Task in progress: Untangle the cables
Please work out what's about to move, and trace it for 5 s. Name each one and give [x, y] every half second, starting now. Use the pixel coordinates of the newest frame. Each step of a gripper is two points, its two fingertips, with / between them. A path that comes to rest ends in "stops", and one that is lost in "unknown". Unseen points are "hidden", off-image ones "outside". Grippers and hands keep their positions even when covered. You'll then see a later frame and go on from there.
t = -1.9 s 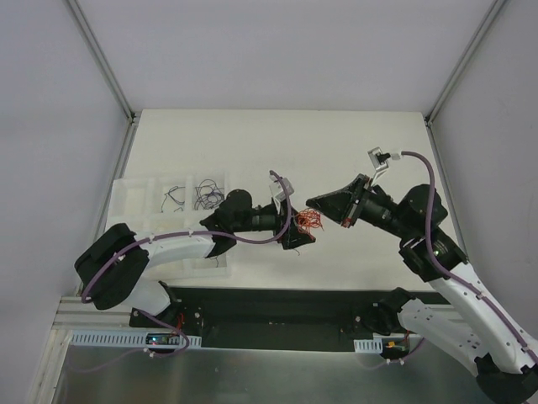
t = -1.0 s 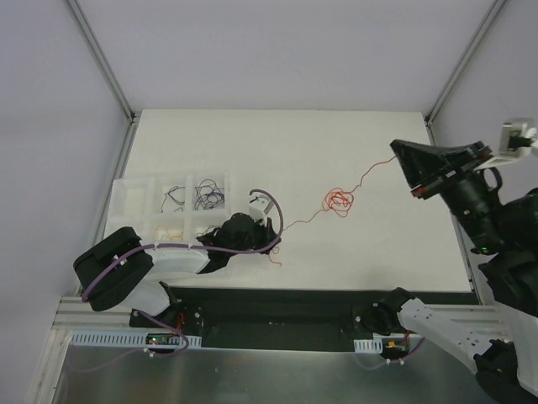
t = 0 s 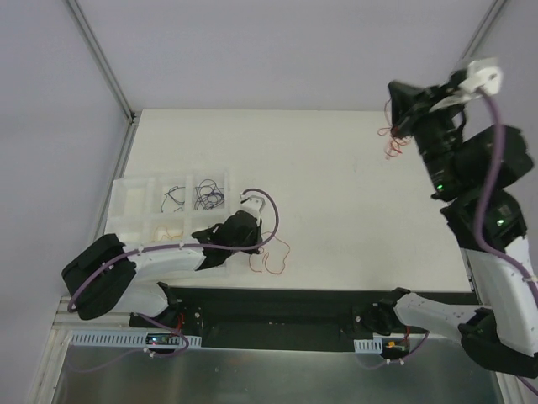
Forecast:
short red cable: [272, 255] [216, 204] [167, 176] [140, 185] [137, 194] [135, 200] stops
long red cable: [393, 140] [375, 198] [361, 230] [356, 228] [355, 229] [348, 231] [306, 233] [301, 231] [294, 231] [281, 235] [284, 235]
robot's left gripper: [262, 239]/[262, 239] [242, 183]/[242, 183] [127, 164]/[127, 164] [101, 173]/[101, 173] [117, 188]/[117, 188] [109, 193]/[131, 176] [242, 170]/[256, 172] [285, 200]/[292, 217] [292, 208]/[292, 210] stops
robot's right gripper: [395, 80]/[395, 80] [359, 194]/[359, 194] [363, 191]/[363, 191] [362, 192]/[362, 192] [359, 194]/[359, 194] [350, 197]/[350, 197] [315, 195]/[315, 195] [306, 186]/[306, 186] [292, 190]/[292, 190] [314, 205]/[328, 205] [297, 238]/[305, 237]

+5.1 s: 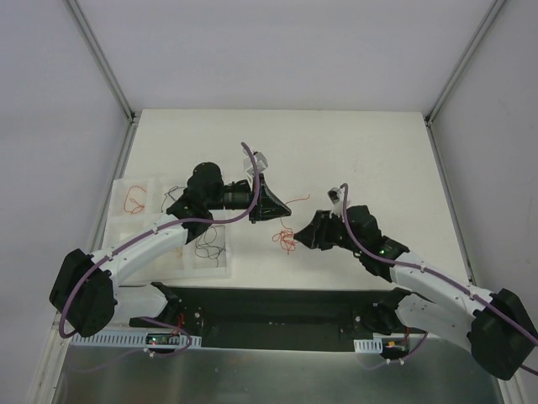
long red cable: [286, 235] [283, 237] [282, 235] [289, 229] [298, 222] [255, 216] [249, 217] [278, 241] [286, 247] [285, 248] [292, 233]
robot's left gripper: [292, 211]/[292, 211] [292, 212]/[292, 212] [292, 212]/[292, 212] [291, 211]/[291, 211] [251, 190]/[251, 190] [220, 172]/[220, 172] [246, 183]/[246, 183] [268, 200]/[268, 200] [276, 208]/[276, 208] [277, 211]/[277, 211] [265, 207]/[265, 207]
robot's right gripper: [295, 235]/[302, 234] [288, 233]/[294, 232] [296, 231]/[302, 229] [289, 239]/[289, 239] [326, 230]/[326, 230] [348, 238]/[360, 242] [294, 239]/[309, 236] [295, 227]/[304, 227] [288, 252]/[296, 251] [288, 261]/[291, 261] [300, 246]/[300, 246]

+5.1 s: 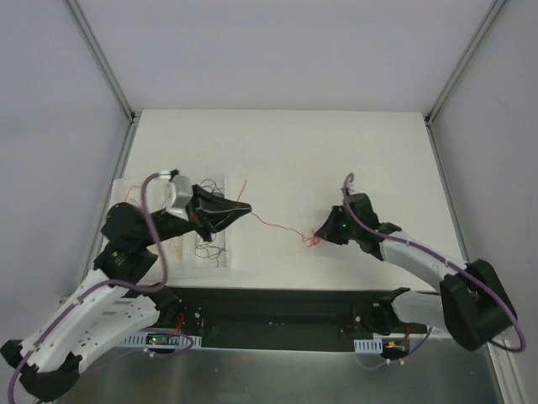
long red cable: [294, 229] [267, 214] [256, 211] [261, 215] [295, 238] [294, 248] [291, 250] [270, 232] [207, 173] [169, 167] [142, 189]
robot's left gripper: [251, 206]/[251, 206] [163, 190]/[163, 190] [142, 185]/[142, 185] [168, 177]/[168, 177] [277, 223]/[277, 223] [288, 239]/[295, 241] [295, 241]/[313, 258] [305, 243]/[306, 244] [232, 170]/[232, 170] [148, 163]/[148, 163] [128, 163]/[128, 163]
robot's right gripper: [315, 234]/[315, 234] [356, 216]/[356, 216] [387, 226]/[387, 226] [374, 222]/[374, 222] [316, 234]/[316, 234] [313, 235]/[313, 235] [314, 237]/[314, 237] [313, 236]/[317, 238] [332, 223]/[352, 228] [332, 230]/[353, 234] [334, 233]/[354, 237]

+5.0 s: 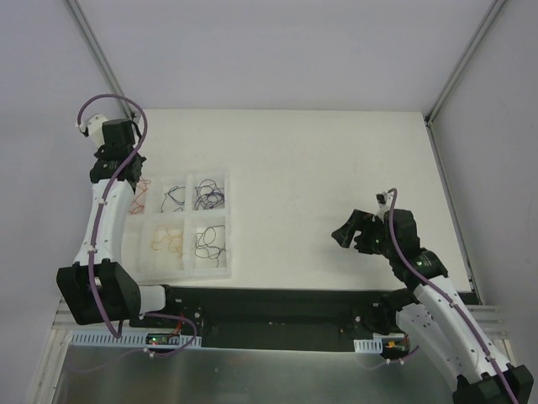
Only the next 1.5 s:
long red cable: [140, 190] [135, 197] [136, 200] [136, 202]
robot's left gripper: [126, 163]/[126, 163] [123, 179]/[123, 179] [138, 200]/[138, 200] [133, 212]/[137, 198]

